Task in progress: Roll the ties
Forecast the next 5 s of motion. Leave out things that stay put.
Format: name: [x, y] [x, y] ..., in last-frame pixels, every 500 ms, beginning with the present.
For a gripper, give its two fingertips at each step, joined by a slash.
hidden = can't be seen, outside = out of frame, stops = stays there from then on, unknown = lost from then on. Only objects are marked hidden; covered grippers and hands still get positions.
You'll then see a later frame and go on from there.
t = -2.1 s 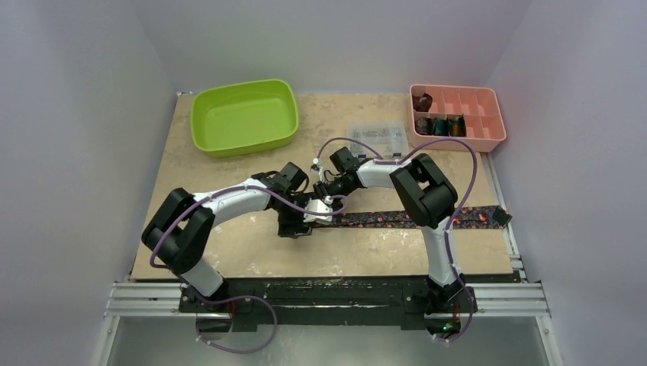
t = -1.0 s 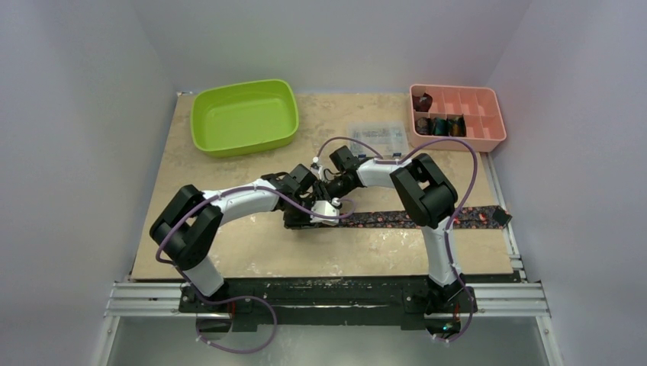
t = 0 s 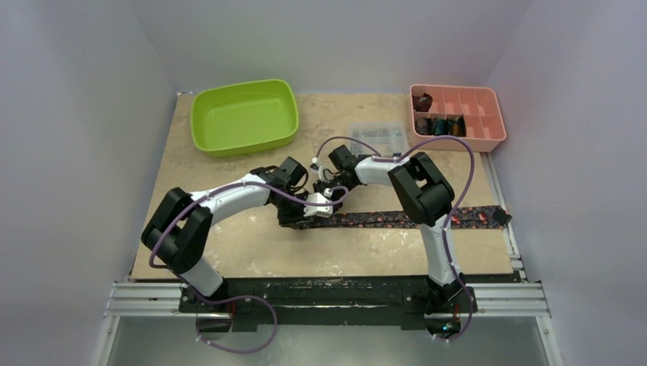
dark floral tie: [408, 218] [411, 218] [412, 219] [417, 219] [424, 220] stops
robot's left gripper: [298, 221]/[298, 228] [312, 213]/[312, 221] [312, 216]/[312, 223] [318, 203]/[321, 223] [312, 198]/[321, 222] [325, 213]/[327, 232] [327, 223]/[328, 232] [343, 216]/[344, 222] stops
robot's right gripper: [313, 222]/[313, 222] [313, 222]/[313, 222] [315, 219]/[315, 219] [327, 220]/[327, 220] [343, 221]/[343, 221] [346, 223]/[346, 223] [346, 223]/[346, 223] [346, 223]/[346, 223] [345, 222]/[345, 222] [347, 209]/[351, 210] [344, 213]/[345, 213]

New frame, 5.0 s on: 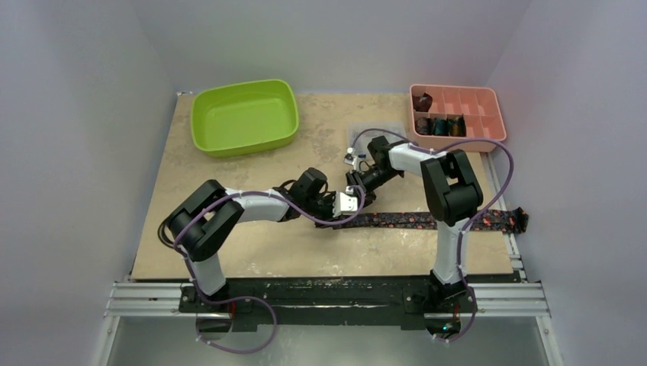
robot's left gripper: [340, 218]/[340, 225] [339, 213]/[340, 234] [346, 216]/[347, 233] [347, 219]/[347, 225] [346, 218]/[347, 225] [346, 218]/[347, 225] [347, 216]/[348, 226] [338, 215]/[341, 231] [346, 216]/[348, 225] [359, 215]/[361, 224] [350, 219]/[351, 227]
robot's right gripper: [343, 213]/[345, 213] [352, 218]/[352, 218] [351, 215]/[351, 215] [351, 214]/[353, 215] [350, 217]/[354, 219] [348, 217]/[355, 220] [352, 218]/[352, 218] stops

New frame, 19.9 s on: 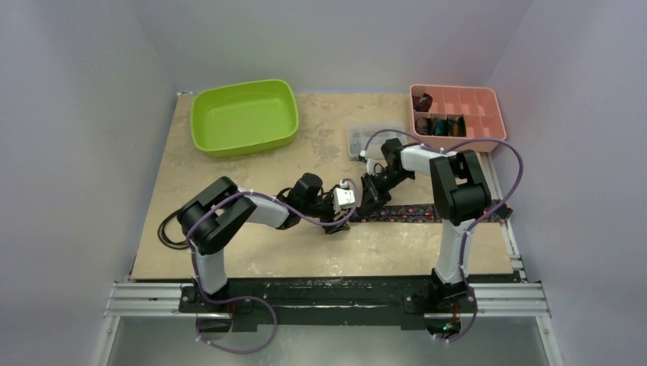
dark floral tie: [421, 213] [420, 212] [415, 212] [412, 211] [413, 211] [414, 211] [414, 210] [413, 210] [407, 208] stops
robot's left gripper: [347, 211]/[350, 228] [356, 211]/[358, 219] [346, 212]/[348, 220] [345, 211]/[347, 219] [343, 208]/[346, 223] [349, 206]/[351, 223] [353, 207]/[353, 223] [351, 213]/[351, 220] [348, 211]/[348, 218] stops
robot's right gripper: [361, 215]/[361, 215] [357, 216]/[357, 216] [348, 208]/[352, 209] [342, 212]/[345, 212] [352, 215]/[352, 215] [357, 220]/[357, 220] [358, 220]/[358, 220] [356, 218]/[358, 218] [359, 204]/[361, 204] [361, 209]/[362, 209] [357, 186]/[372, 181]

